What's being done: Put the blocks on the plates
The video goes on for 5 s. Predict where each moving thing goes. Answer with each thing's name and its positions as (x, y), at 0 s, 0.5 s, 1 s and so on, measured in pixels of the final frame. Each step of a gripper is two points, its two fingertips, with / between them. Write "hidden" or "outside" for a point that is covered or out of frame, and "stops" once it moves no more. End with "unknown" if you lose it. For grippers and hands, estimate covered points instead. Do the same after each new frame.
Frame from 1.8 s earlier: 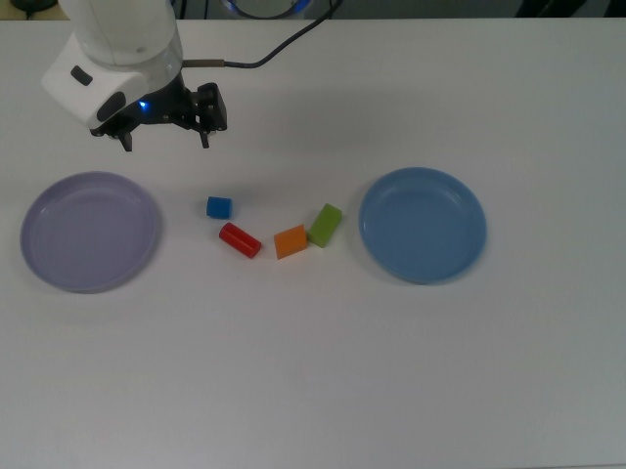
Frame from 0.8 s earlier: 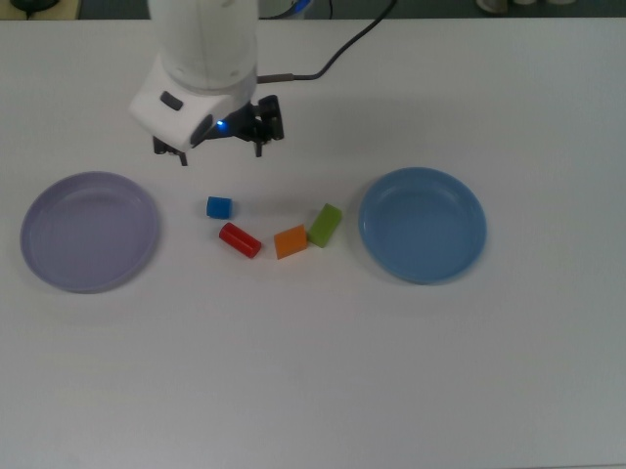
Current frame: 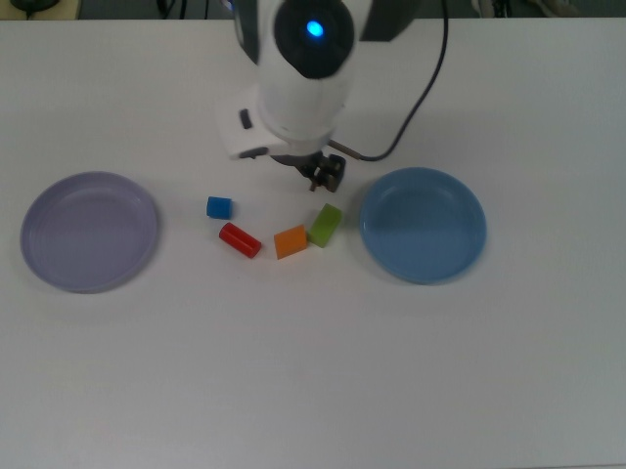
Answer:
green rectangular block: (325, 225) (325, 225) (325, 225) (325, 225) (324, 226) (317, 223) (332, 220) (381, 218) (398, 219) (392, 221) (392, 221)
gripper: (257, 155)/(310, 184) (287, 190)/(334, 222) (284, 202)/(330, 234) (295, 205)/(341, 235) (303, 212)/(334, 232) (308, 218)/(325, 229) (313, 217)/(332, 229) (384, 211)/(405, 219) (392, 213)/(413, 221) (373, 207)/(422, 226) (265, 221)/(316, 250)

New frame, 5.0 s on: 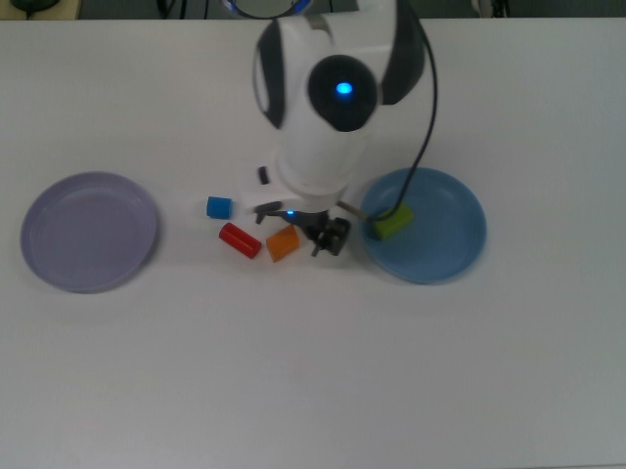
orange wedge block: (283, 242) (283, 242) (283, 242) (282, 243) (285, 244) (317, 243) (406, 231) (420, 235) stops
gripper: (265, 221)/(316, 250) (260, 213)/(299, 255) (275, 210)/(310, 253) (269, 222)/(300, 265) (275, 242)/(290, 262) (308, 241)/(322, 256) (401, 230)/(419, 242) (412, 223)/(446, 241) (376, 228)/(419, 254) (235, 236)/(275, 277) (217, 231)/(260, 267)

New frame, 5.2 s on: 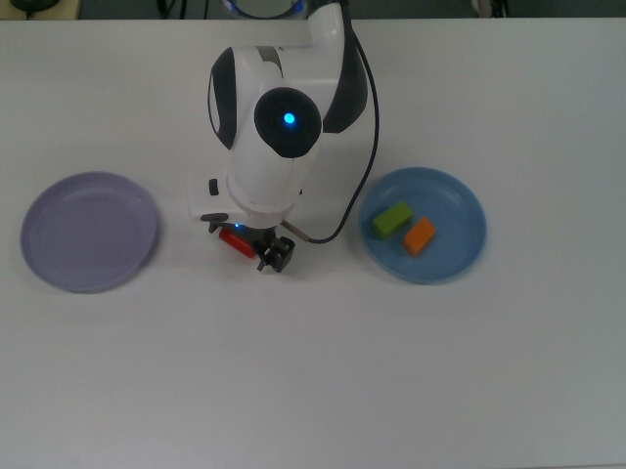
red cylinder block: (240, 240) (240, 241) (233, 242) (128, 228) (95, 243) (92, 241) (103, 232) (115, 223) (127, 212) stops
gripper: (217, 231)/(261, 265) (217, 225)/(261, 258) (218, 231)/(250, 256) (120, 216)/(151, 244) (85, 232)/(112, 258) (76, 224)/(113, 260) (102, 209)/(154, 231) (176, 197)/(233, 196) (194, 196)/(249, 191) (192, 199)/(243, 196) (211, 200)/(234, 198)

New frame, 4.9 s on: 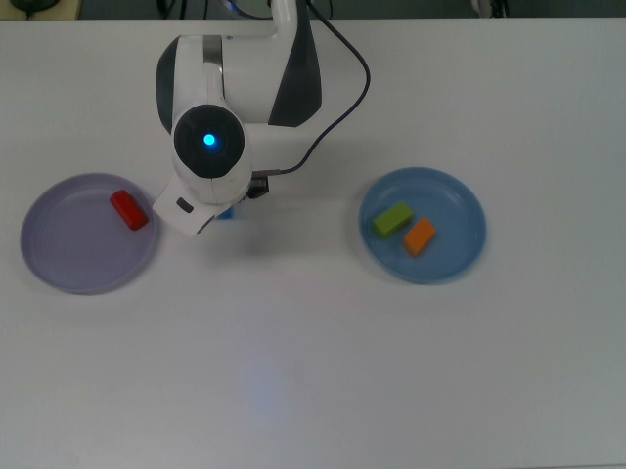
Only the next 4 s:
blue cube block: (222, 208) (212, 215) (126, 225) (82, 245) (77, 251) stops
gripper: (207, 200)/(237, 198) (205, 205)/(229, 204) (121, 211)/(146, 214) (69, 235)/(92, 241) (64, 235)/(100, 243) (53, 229)/(113, 242) (104, 199)/(170, 207) (164, 196)/(230, 198) (175, 197)/(241, 197)

